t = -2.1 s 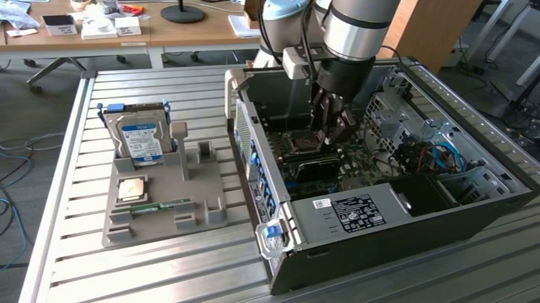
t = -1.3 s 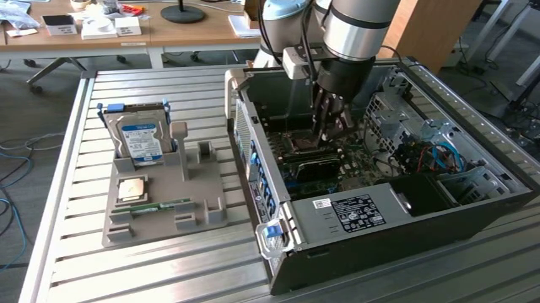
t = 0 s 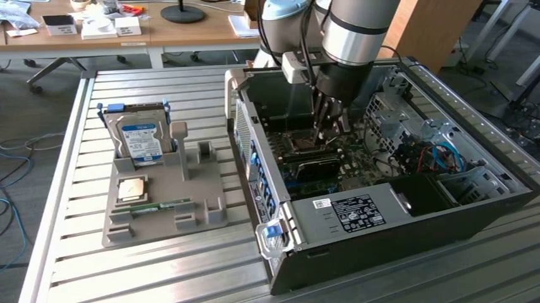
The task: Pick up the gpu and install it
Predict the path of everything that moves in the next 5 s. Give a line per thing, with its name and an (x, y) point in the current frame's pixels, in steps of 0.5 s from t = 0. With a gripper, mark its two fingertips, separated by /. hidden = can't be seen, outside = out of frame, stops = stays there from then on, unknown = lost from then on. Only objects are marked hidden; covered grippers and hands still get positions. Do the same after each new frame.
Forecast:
gripper: (317, 142)/(318, 143) (317, 145)/(317, 146) (316, 147)/(316, 147) (315, 147)/(316, 148) (314, 148)/(315, 148) (313, 151)/(313, 151) (312, 154)/(312, 154) stops

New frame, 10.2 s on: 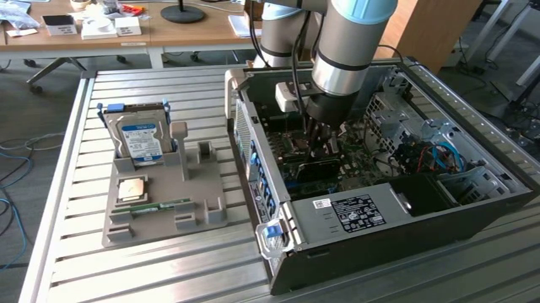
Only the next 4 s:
gripper: (310, 159)/(310, 160) (310, 160)/(310, 160) (310, 160)/(310, 160) (310, 159)/(310, 159) (311, 157)/(311, 157) (312, 154)/(312, 154) (313, 149)/(313, 150) (314, 146)/(315, 146) (316, 142)/(316, 142)

